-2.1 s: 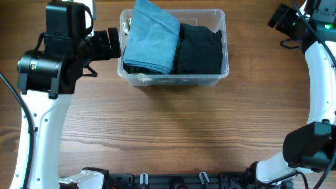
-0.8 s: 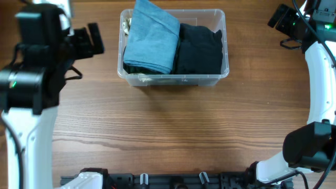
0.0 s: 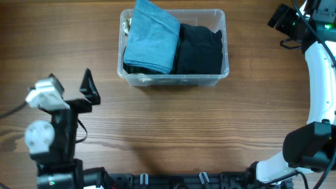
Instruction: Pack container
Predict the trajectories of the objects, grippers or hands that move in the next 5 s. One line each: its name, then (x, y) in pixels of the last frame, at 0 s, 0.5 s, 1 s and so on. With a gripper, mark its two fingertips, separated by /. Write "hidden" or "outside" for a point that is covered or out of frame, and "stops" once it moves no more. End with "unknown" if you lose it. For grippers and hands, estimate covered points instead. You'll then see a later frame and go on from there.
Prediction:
robot's left gripper: (54, 75)/(88, 70) (74, 92)/(103, 91) (87, 101)/(114, 100) (85, 104)/(112, 102) stops
robot's right gripper: (275, 16)/(300, 29) (275, 16)/(300, 29) (275, 16)/(300, 29) (275, 16)/(300, 29) (275, 16)/(300, 29) (272, 15)/(298, 28) outside/(314, 1) (246, 64)/(282, 56) (236, 92)/(267, 84) (231, 99)/(260, 92) (230, 100)/(259, 93)

